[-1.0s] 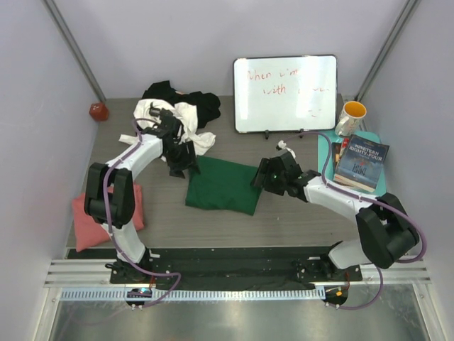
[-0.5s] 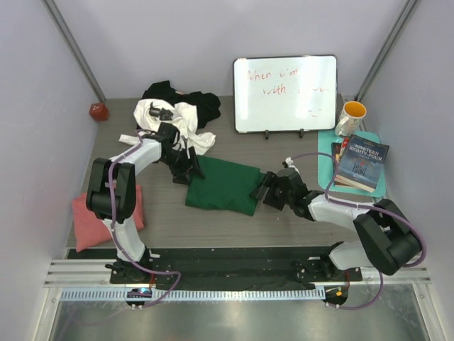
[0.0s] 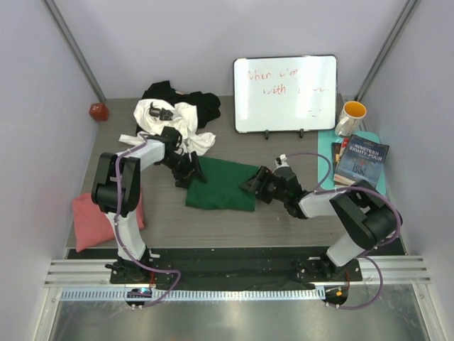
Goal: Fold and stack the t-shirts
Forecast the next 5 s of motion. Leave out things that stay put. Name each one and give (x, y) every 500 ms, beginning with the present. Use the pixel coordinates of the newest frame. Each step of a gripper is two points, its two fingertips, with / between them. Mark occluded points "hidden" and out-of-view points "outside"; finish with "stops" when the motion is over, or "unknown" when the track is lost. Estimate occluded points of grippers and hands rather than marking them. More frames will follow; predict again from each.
green folded t-shirt: (222, 184) (217, 183) (216, 184) (215, 185) (214, 188) (215, 190) (217, 189) (215, 187) (210, 184) (205, 182) (186, 184)
robot's left gripper: (194, 188)/(206, 181) (196, 188)/(208, 182) (197, 189)/(208, 183) (191, 192)/(205, 186) (181, 200)/(198, 194) (185, 201)/(200, 192) (200, 196)/(207, 189) (203, 192)/(203, 192) (194, 182)/(195, 181) (186, 185)/(187, 184) (166, 188)/(166, 187)
robot's right gripper: (241, 186)/(251, 193) (228, 179)/(236, 185) (227, 184)/(230, 186) (229, 188)/(230, 188) (228, 189)/(229, 190) (230, 191)/(231, 191) (231, 191)/(232, 192) (230, 190)/(235, 193) (240, 182)/(247, 184) (249, 173)/(257, 175) (254, 167)/(262, 169)

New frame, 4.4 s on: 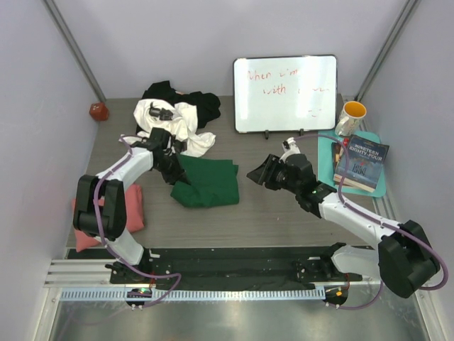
green folded t-shirt: (206, 182) (188, 183) (169, 185) (151, 194) (134, 199) (125, 204) (118, 207) (113, 210) (109, 212) stops
robot's left gripper: (188, 184)/(189, 183) (168, 188)/(169, 187) (152, 181)/(153, 181) (134, 195)/(135, 194) (116, 200)/(117, 200) (100, 198)/(101, 197) (92, 210)/(93, 210) (86, 216)/(87, 215) (77, 221)/(89, 213) (85, 211)/(97, 201) (133, 174)/(144, 166)
robot's right gripper: (248, 175)/(256, 177) (253, 167)/(261, 169) (255, 166)/(263, 169) (254, 169)/(261, 172) (251, 170)/(257, 173) (245, 169)/(251, 173) (242, 166)/(247, 169) (238, 162)/(243, 166) (237, 155)/(241, 159) (238, 157)/(242, 161) (242, 162)/(248, 166)

